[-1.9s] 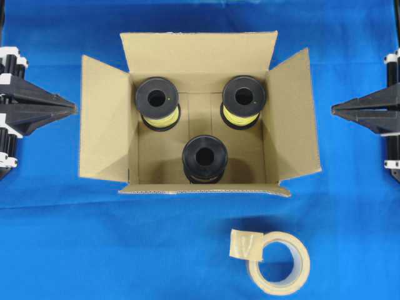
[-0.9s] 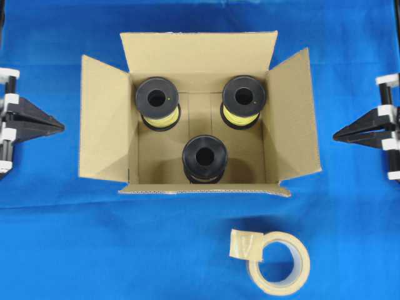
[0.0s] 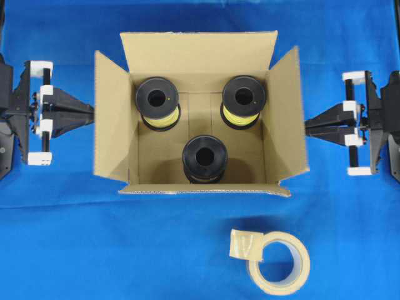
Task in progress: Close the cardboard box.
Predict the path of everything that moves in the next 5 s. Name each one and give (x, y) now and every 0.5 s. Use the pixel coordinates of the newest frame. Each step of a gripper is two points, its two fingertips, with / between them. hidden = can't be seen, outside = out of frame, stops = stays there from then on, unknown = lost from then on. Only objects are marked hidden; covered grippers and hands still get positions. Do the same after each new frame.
cardboard box: (201, 114) (202, 113) (202, 113) (202, 111) (202, 107) (202, 104) stops
robot's left gripper: (101, 113)/(101, 118) (134, 109)/(134, 113) (167, 115)/(167, 119) (186, 106)/(186, 110) (218, 71)/(219, 74) (224, 65)/(225, 69) (224, 69)/(225, 73) (224, 69)/(224, 72) (223, 69)/(224, 73) (224, 72)/(225, 75) (224, 73)/(225, 76)
robot's right gripper: (298, 132)/(298, 127) (264, 128)/(264, 122) (241, 134)/(241, 129) (241, 134)/(241, 128) (240, 133)/(240, 128) (240, 133)/(240, 128) (240, 133)/(240, 128) (253, 138)/(252, 132) (291, 231)/(289, 225) (277, 249)/(274, 243) (262, 174)/(261, 168)

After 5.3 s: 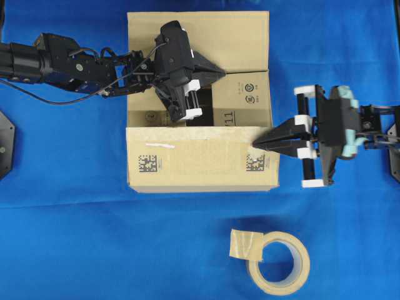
cardboard box: (202, 103) (202, 103) (201, 103) (201, 103) (201, 103) (201, 114) (202, 124) (202, 131) stops
robot's left gripper: (224, 76)/(225, 80) (224, 77)/(225, 81) (221, 79)/(222, 83) (213, 10)/(214, 14) outside (199, 2)/(200, 5) (205, 27)/(206, 30) (201, 71)/(202, 75) (189, 91)/(190, 94) (189, 92)/(190, 95) (190, 95)/(191, 98)
robot's right gripper: (257, 147)/(257, 142) (252, 149)/(252, 144) (252, 149)/(252, 143) (252, 149)/(252, 143) (251, 148)/(251, 143) (250, 147)/(250, 142) (251, 147)/(251, 142) (250, 147)/(250, 141) (250, 145)/(250, 140) (251, 127)/(251, 122) (256, 123)/(256, 118)

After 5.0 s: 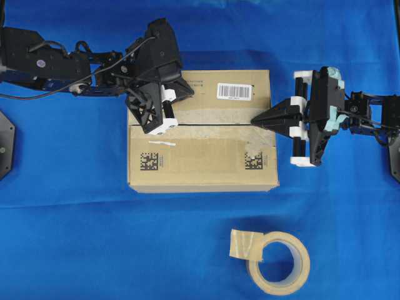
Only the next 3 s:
robot's left gripper: (190, 95)/(191, 98) (180, 97)/(180, 101) (144, 116)/(144, 120) (145, 129)/(145, 133) (142, 124)/(142, 128) stops

